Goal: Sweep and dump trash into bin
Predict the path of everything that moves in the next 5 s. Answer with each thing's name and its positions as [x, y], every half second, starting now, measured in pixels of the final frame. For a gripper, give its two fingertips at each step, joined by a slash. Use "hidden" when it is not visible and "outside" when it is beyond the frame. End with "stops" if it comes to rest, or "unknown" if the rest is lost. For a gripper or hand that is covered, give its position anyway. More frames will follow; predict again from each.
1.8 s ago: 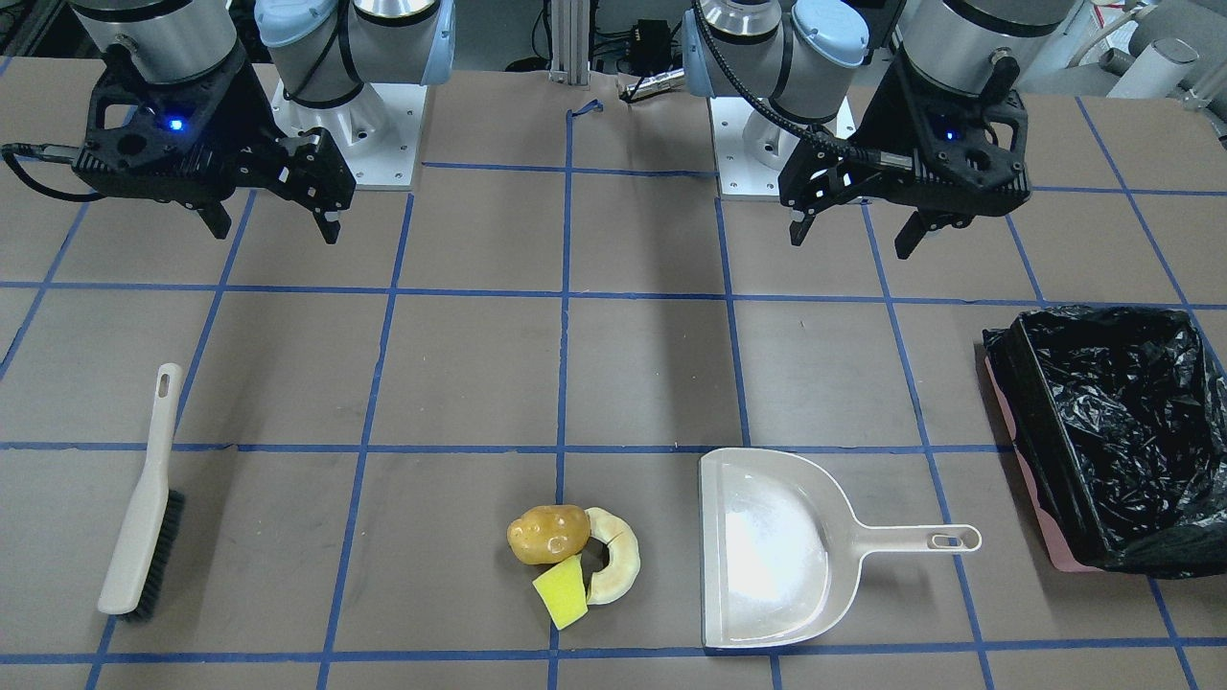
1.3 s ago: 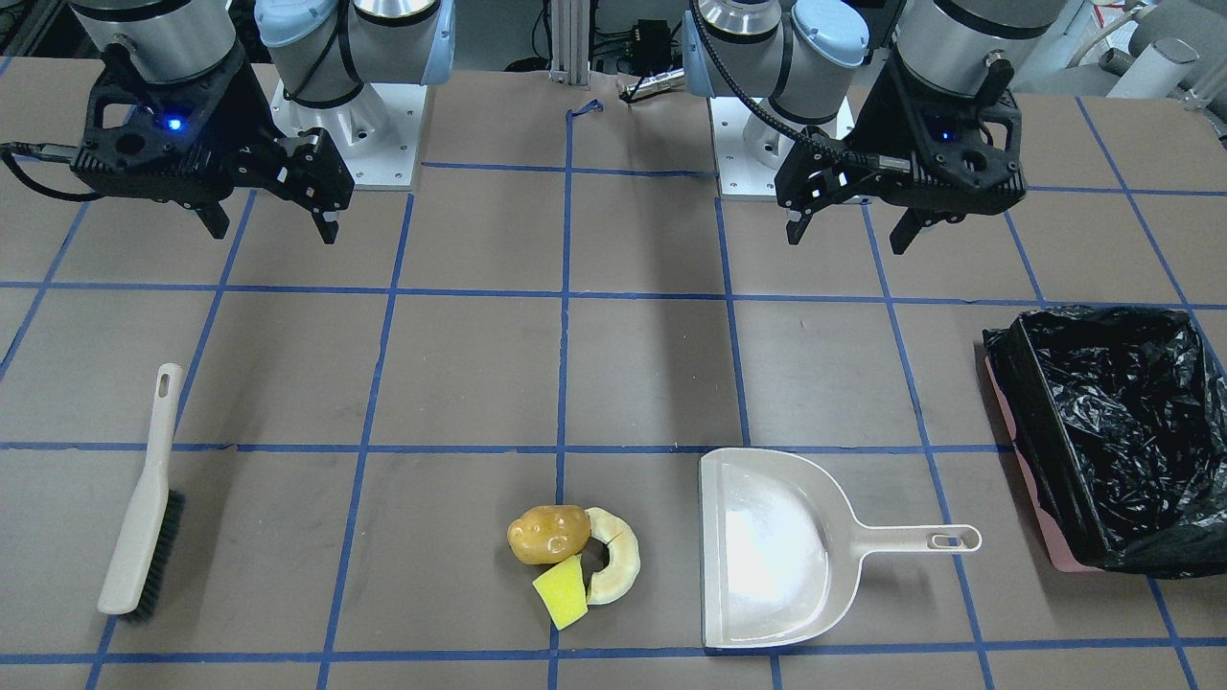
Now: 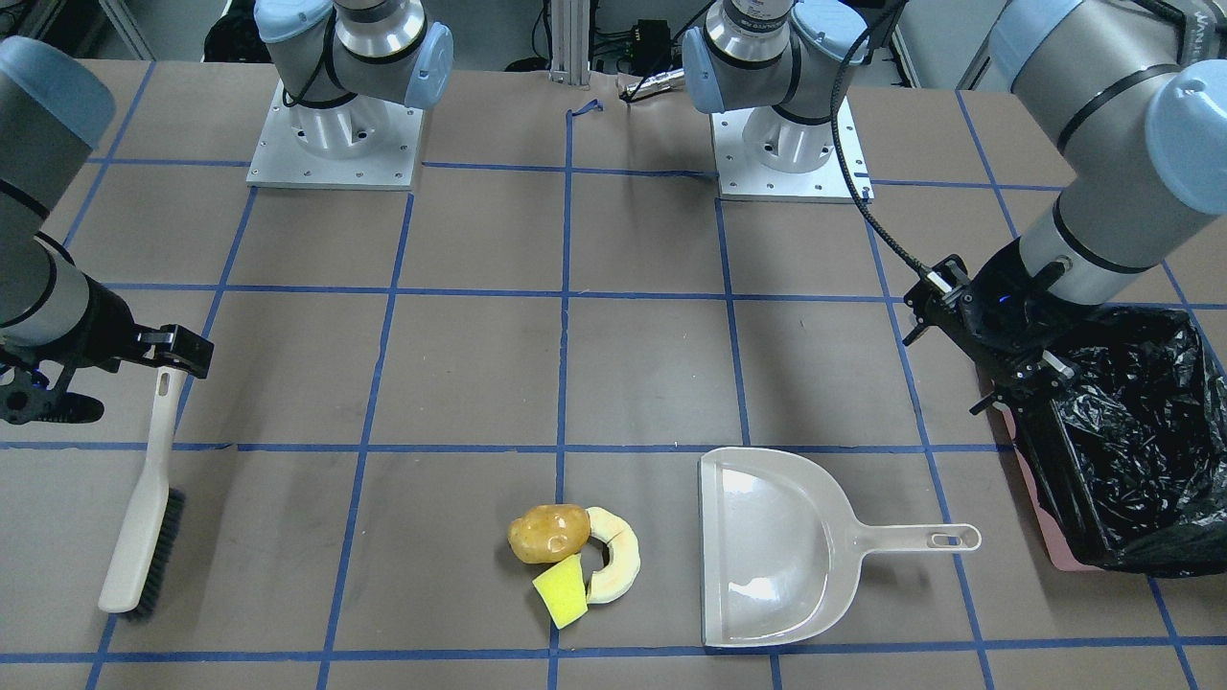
white hand brush: [144, 504] [144, 504] [144, 504] [143, 504] [137, 505] [138, 507] [155, 510] [291, 516] [342, 516] [394, 516] [429, 515]
robot's left gripper: [970, 408]/[908, 346] [971, 480]/[929, 410] [947, 539]/[912, 461] [923, 569]/[891, 489] [904, 570]/[877, 493] [897, 572]/[873, 495] [888, 575]/[867, 499] [880, 582]/[860, 509] [864, 583]/[846, 510] [851, 560]/[843, 521] [845, 544]/[843, 537]
robot's right gripper: [206, 367]/[123, 362] [201, 408]/[122, 404] [207, 407]/[131, 405] [208, 402]/[137, 401] [185, 402]/[157, 401] [170, 398]/[147, 397] [224, 393]/[199, 393] [318, 395]/[294, 394] [376, 398]/[353, 396] [421, 398]/[399, 395] [467, 401]/[446, 397]

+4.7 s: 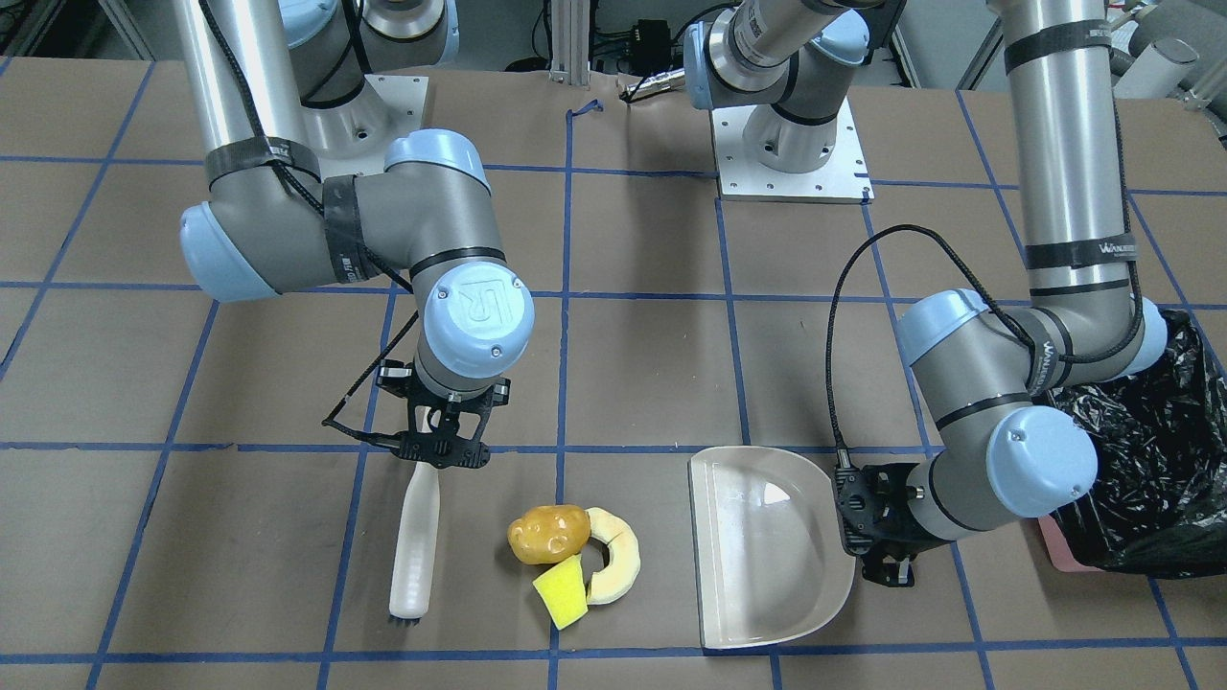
white hand brush: [418, 516] [439, 515] [459, 514] [469, 514] [499, 518] [523, 518] [542, 517] [562, 516] [584, 516] [607, 517] [630, 517]
golden-brown potato: [548, 533] [548, 533] [548, 533] [548, 533] [563, 529] [579, 527] [597, 527] [617, 527] [637, 527] [657, 524] [678, 521]
yellow sponge piece: [562, 590] [562, 590] [562, 590] [562, 590] [568, 588] [580, 586] [596, 587] [613, 588] [630, 588] [648, 586] [665, 585]
pale crescent-shaped food piece: [615, 556] [615, 556] [615, 556] [615, 556] [622, 556] [634, 557] [651, 558] [668, 560] [684, 562] [699, 566] [715, 569]
robot's right gripper: [444, 401]/[422, 397] [480, 400]/[459, 396] [490, 400]/[469, 396] [511, 403]/[491, 399] [538, 413]/[518, 408] [558, 413]/[539, 408] [573, 413]/[553, 408] [595, 416]/[576, 411] [614, 413]/[594, 408] [633, 414]/[614, 410] [654, 419]/[635, 416]

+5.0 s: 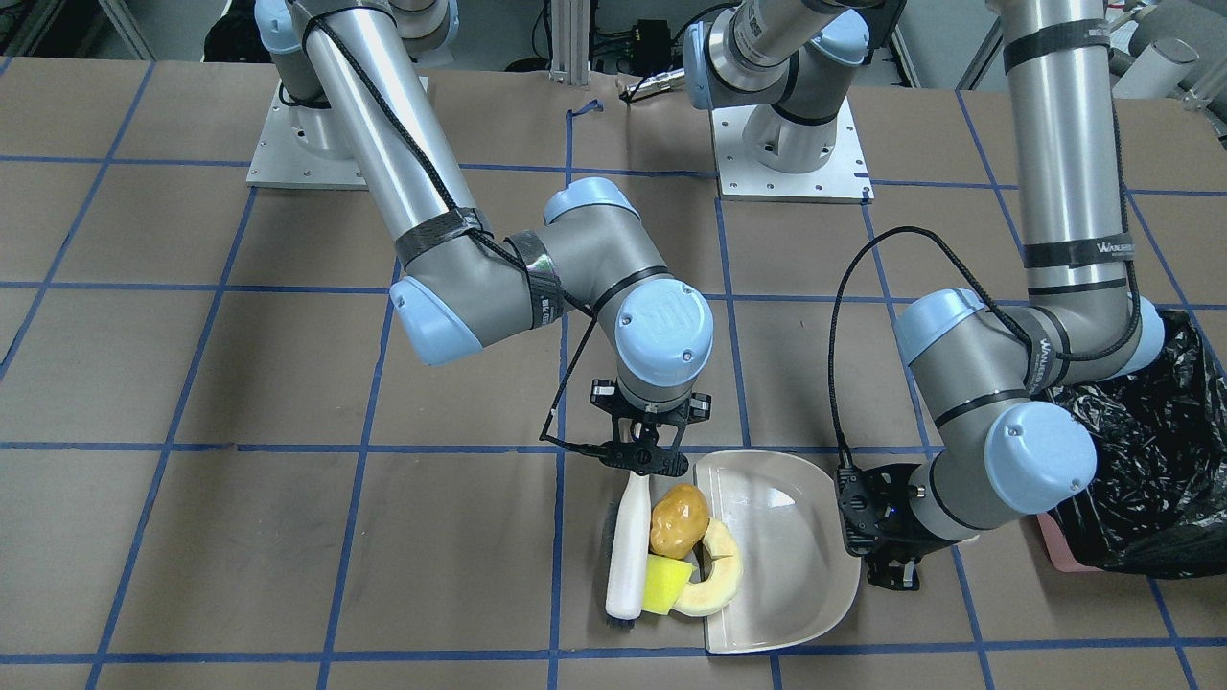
white hand brush: [631, 517] [658, 514] [685, 511] [711, 508] [736, 506] [709, 503] [655, 497] [601, 492] [457, 486] [279, 485] [213, 492]
white dustpan: [798, 550] [798, 550] [798, 550] [798, 550] [798, 550] [798, 550] [798, 549] [798, 548] [830, 538] [916, 506] [1029, 452]
golden-brown potato: [679, 521] [703, 518] [727, 515] [752, 512] [776, 502] [767, 502] [766, 503] [765, 504] [794, 493] [878, 460] [1000, 406]
yellow sponge piece: [665, 585] [693, 583] [720, 581] [748, 579] [772, 574] [766, 571] [763, 570] [759, 570] [791, 562] [882, 532] [1011, 477]
pale crescent-shaped food piece: [715, 569] [741, 567] [766, 564] [792, 562] [811, 558] [811, 558] [812, 559] [813, 559] [847, 549] [939, 515] [1064, 461]
robot's left gripper: [852, 550]/[850, 542] [852, 550]/[850, 542] [852, 550]/[851, 542] [852, 550]/[851, 542] [851, 549]/[849, 541] [850, 548]/[849, 540] [850, 548]/[848, 541] [852, 549]/[851, 542] [876, 545]/[874, 537] [961, 505]/[958, 497] [1099, 460]/[1094, 452]
robot's right gripper: [655, 419]/[636, 416] [675, 415]/[656, 413] [694, 413]/[675, 411] [723, 408]/[703, 407] [750, 401]/[730, 401] [726, 399]/[706, 398] [685, 391]/[665, 390] [613, 382]/[593, 380] [458, 358]/[437, 355] [307, 374]/[285, 372] [208, 388]/[185, 387]

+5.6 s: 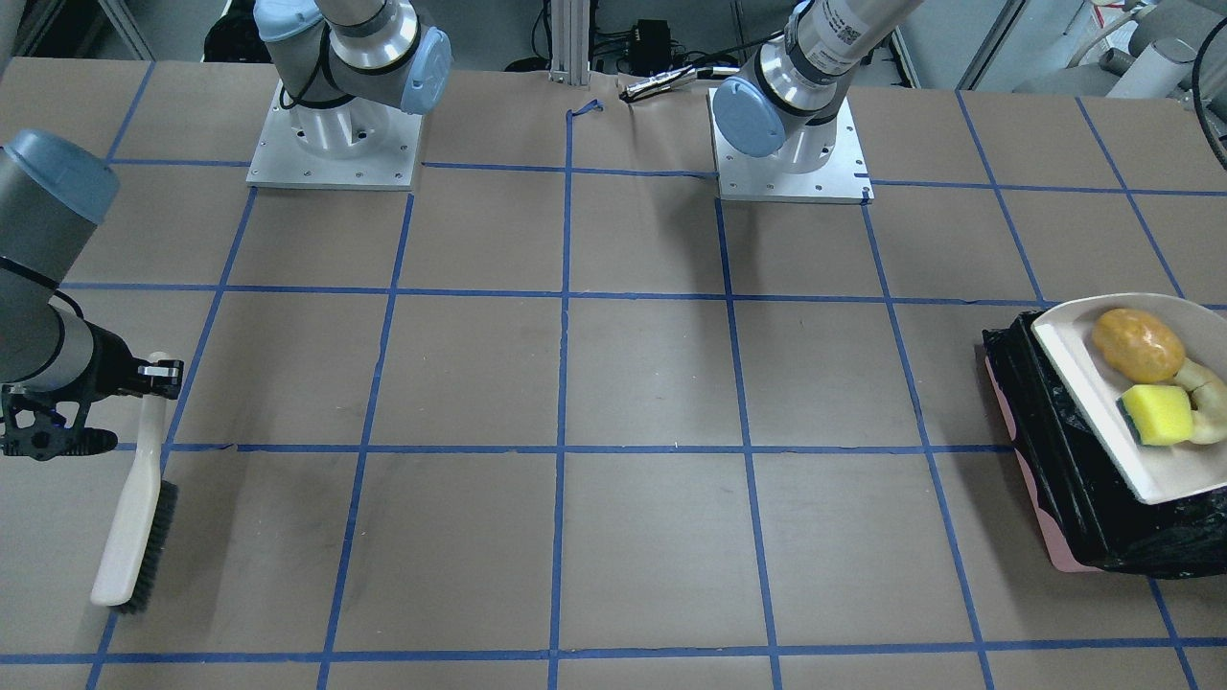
white dustpan: [1160, 391] [1177, 367] [1194, 342] [1211, 318] [1220, 319] [1220, 320] [1217, 320] [1216, 320] [1219, 322] stops
golden-brown potato: [1139, 345] [1156, 324] [1174, 303] [1191, 281] [1186, 291] [1145, 318] [1096, 348] [1049, 378] stops
yellow sponge piece: [1158, 414] [1171, 390] [1184, 366] [1197, 343] [1203, 352] [1184, 368] [1160, 383] [1137, 399] [1139, 399] [1140, 400] [1127, 393]
pale crescent-shaped food piece: [1208, 399] hidden hidden hidden hidden hidden hidden [1199, 374] [1165, 396] [1130, 417] [1103, 430]
robot's left gripper: outside/[1225, 380] outside outside outside outside outside outside outside outside outside outside
robot's right gripper: [174, 392]/[152, 392] [177, 394]/[155, 394] [177, 393]/[155, 393] [175, 394]/[153, 394] [183, 394]/[144, 393] [186, 393]/[142, 393] [176, 394]/[111, 391] [167, 333]/[70, 329] [283, 278]/[183, 264] [329, 245]/[230, 228] [332, 239]/[233, 223]

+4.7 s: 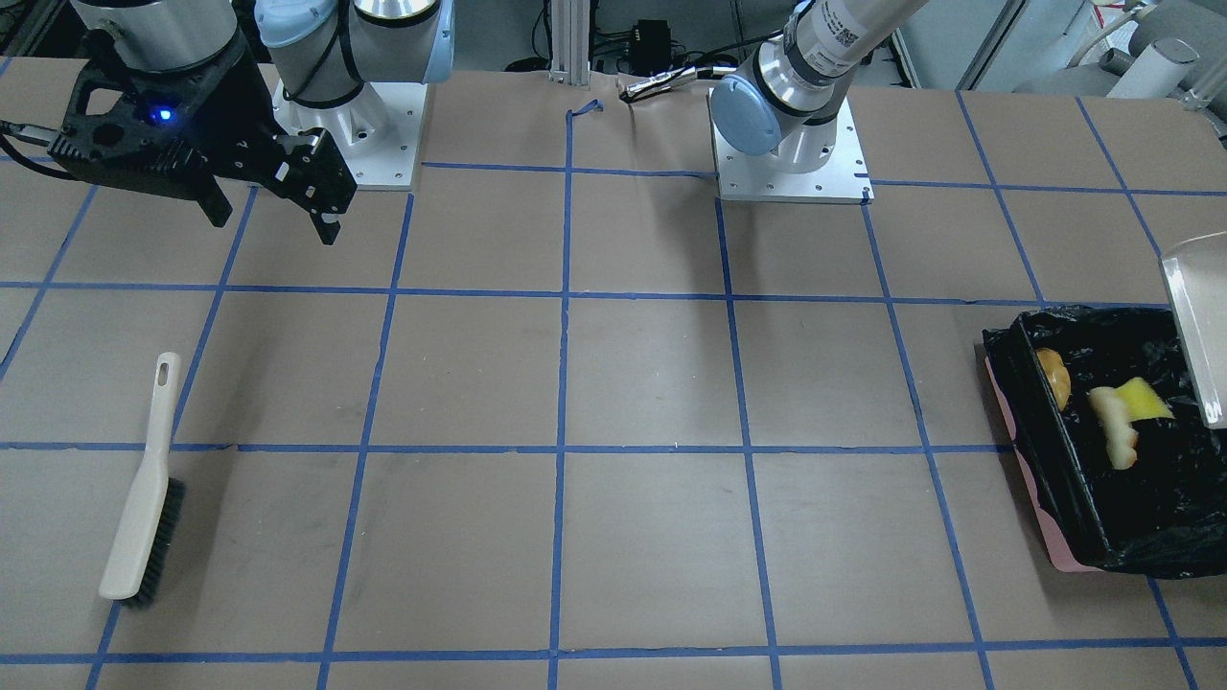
white dustpan: [1223, 326] [1220, 334] [1212, 345] [1096, 415] [984, 482] [916, 514] [848, 547] [812, 558] stops
yellow sponge piece: [1141, 401] [1115, 386] [1091, 372] [1091, 372] [1091, 372] hidden hidden hidden hidden hidden hidden
pale crescent-shaped food piece: [1114, 427] [1093, 432] [1074, 437] hidden hidden hidden hidden hidden hidden hidden hidden
robot's left gripper: outside outside outside [1186, 428]/[1183, 420] [1038, 509]/[1037, 500] [927, 542]/[925, 534] [883, 568]/[882, 560] [874, 569]/[873, 561] [864, 566]/[863, 558] [869, 582]/[864, 536] [918, 583]/[899, 500]

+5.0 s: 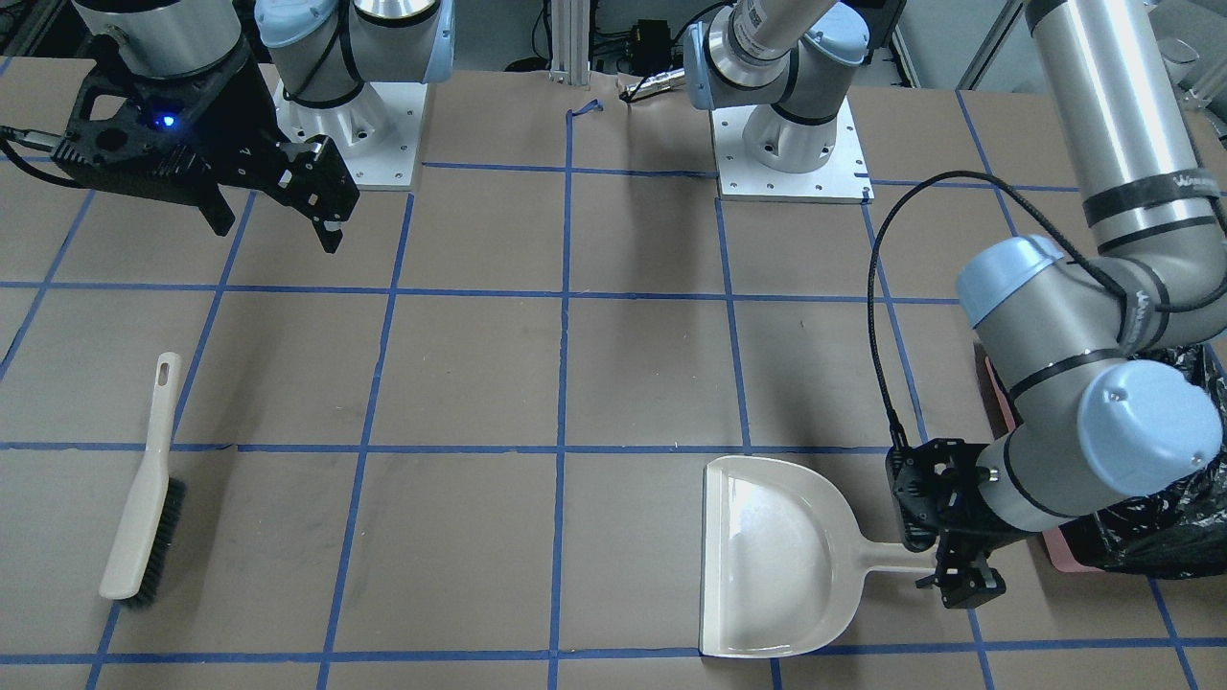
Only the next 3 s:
robot's left gripper: [919, 582]/[899, 499] [954, 531]/[904, 446] [957, 462]/[876, 398] [951, 435]/[856, 394] [954, 400]/[856, 368] [872, 373]/[776, 340] [870, 342]/[774, 309]

